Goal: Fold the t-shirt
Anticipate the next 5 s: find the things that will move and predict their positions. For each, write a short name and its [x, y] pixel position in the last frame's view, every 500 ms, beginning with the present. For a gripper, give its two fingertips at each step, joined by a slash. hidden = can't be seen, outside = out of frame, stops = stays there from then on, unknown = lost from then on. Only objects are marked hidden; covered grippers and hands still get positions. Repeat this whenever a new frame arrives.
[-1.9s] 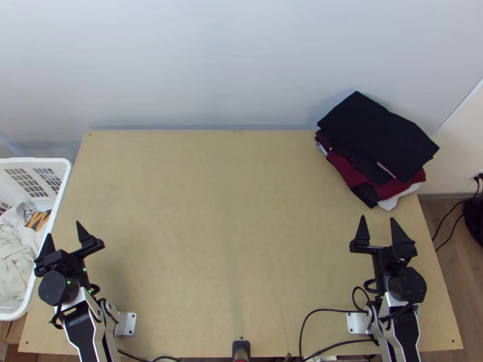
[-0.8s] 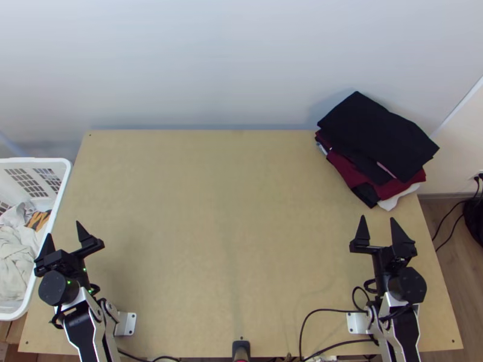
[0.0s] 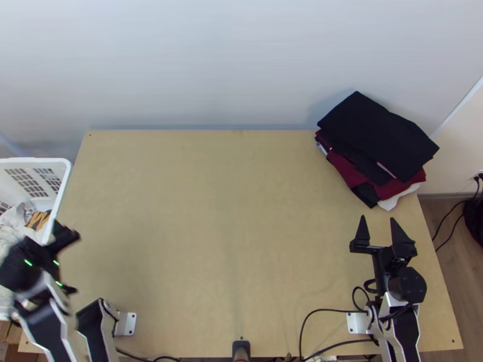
cream t-shirt: [11, 264] [11, 264] [11, 264] [11, 264] [11, 263] [9, 255] [15, 229] [23, 200] [32, 170] [129, 149] [249, 179]
robot's left gripper: [41, 223]/[41, 223] outside outside outside [8, 243]/[8, 243] outside outside outside outside [68, 55]/[77, 55] [210, 91]/[259, 111]

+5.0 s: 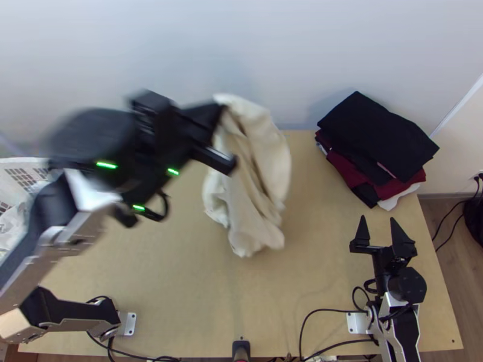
cream t-shirt: [249, 179] [240, 210] [217, 221] [201, 222] [197, 222] stops
robot's left gripper: [210, 91]/[259, 111] [174, 162]/[204, 167] [120, 197]/[146, 192] [117, 202]/[117, 202] [82, 198]/[82, 198] [101, 191]/[101, 191] [98, 197]/[98, 197] [97, 197]/[97, 197] [104, 200]/[104, 200] [103, 205]/[103, 205] [104, 204]/[104, 204]
robot's right gripper: [378, 215]/[378, 215] [378, 215]/[378, 215] [378, 215]/[378, 215] [378, 215]/[378, 215] [377, 215]/[377, 215] [370, 215]/[370, 215] [347, 220]/[347, 220] [333, 225]/[333, 225] [296, 247]/[296, 247] [273, 260]/[273, 260] [261, 262]/[261, 262]

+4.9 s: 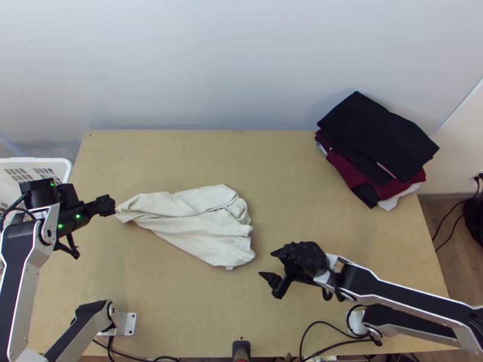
cream t-shirt: [197, 222] [197, 222] [197, 222] [198, 221] [198, 220] [199, 219] [199, 218] [199, 218] [200, 218] [203, 211] [213, 178]
robot's left gripper: [103, 204]/[103, 204] [104, 207]/[104, 207] [104, 206]/[104, 206] [134, 179]/[134, 179] [173, 199]/[173, 199] [179, 202]/[179, 202] [179, 186]/[179, 186] [183, 194]/[183, 194] [191, 209]/[191, 209] [190, 211]/[190, 211] [156, 123]/[156, 123]
robot's right gripper: [263, 262]/[263, 262] [251, 259]/[251, 259] [243, 254]/[243, 254] [252, 238]/[252, 238] [254, 238]/[254, 238] [252, 235]/[252, 235] [258, 229]/[258, 229] [259, 229]/[259, 229] [259, 230]/[259, 230] [262, 224]/[262, 224] [275, 183]/[275, 183]

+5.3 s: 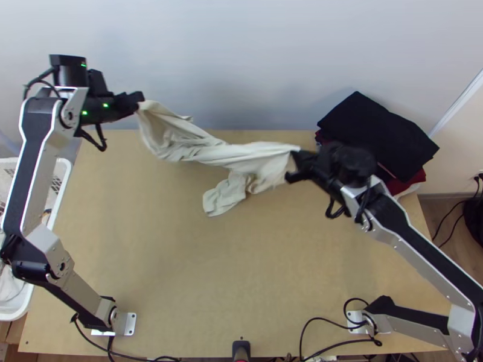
cream t-shirt: [219, 158] [217, 183] [217, 194] [211, 177] [211, 177] [211, 178] [211, 178] [212, 178] [212, 178] [213, 178] [222, 168]
robot's left gripper: [138, 105]/[138, 105] [135, 161]/[135, 161] [150, 177]/[150, 177] [172, 123]/[172, 123] [173, 129]/[173, 129] [145, 144]/[145, 144] [145, 169]/[145, 169] [149, 169]/[149, 169] [152, 173]/[152, 173] [157, 172]/[157, 172] [135, 131]/[135, 131]
robot's right gripper: [293, 146]/[293, 146] [300, 157]/[300, 157] [302, 164]/[302, 164] [297, 166]/[297, 166] [295, 172]/[295, 172] [293, 173]/[293, 173] [291, 175]/[291, 175] [291, 175]/[291, 175] [291, 175]/[291, 175] [292, 178]/[292, 178] [313, 166]/[313, 166]

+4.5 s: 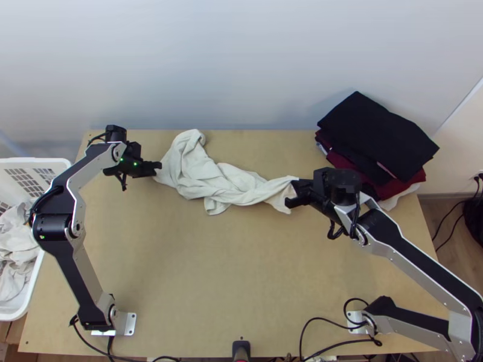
cream t-shirt: [213, 178] [222, 168] [227, 158] [218, 147] [215, 124] [222, 103] [232, 153] [234, 238] [225, 258] [220, 236] [214, 216]
robot's left gripper: [157, 172]/[157, 172] [135, 131]/[135, 131] [96, 112]/[120, 98] [60, 95]/[90, 79] [32, 84]/[67, 66] outside/[11, 31] outside [39, 191]/[46, 189] [86, 190]/[114, 180] [104, 167]/[128, 156] [119, 150]/[122, 148]
robot's right gripper: [292, 178]/[292, 178] [313, 166]/[313, 166] [328, 131]/[328, 131] [330, 103]/[330, 103] [341, 79]/[341, 79] [412, 15]/[412, 15] outside [396, 151]/[396, 151] [321, 175]/[321, 175] [303, 154]/[303, 154] [297, 140]/[297, 140]

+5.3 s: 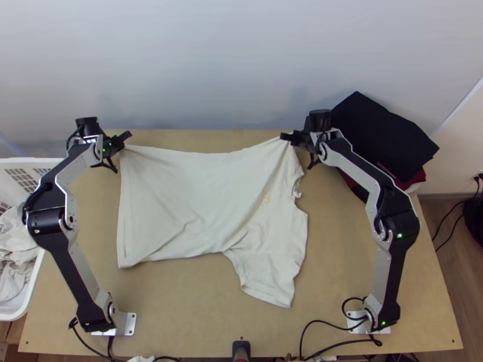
robot's left gripper: [122, 141]/[122, 141] [115, 136]/[115, 136] [92, 118]/[92, 118] [89, 131]/[89, 131] [89, 138]/[89, 138] [89, 139]/[89, 139] [92, 144]/[92, 144] [114, 206]/[114, 206] [117, 256]/[117, 256] [122, 263]/[122, 263] [123, 263]/[123, 263]
robot's right gripper: [293, 132]/[293, 132] [289, 140]/[289, 140] [314, 182]/[314, 182] [320, 250]/[320, 250] [309, 256]/[309, 256] [304, 256]/[304, 256] [298, 253]/[298, 253] stops

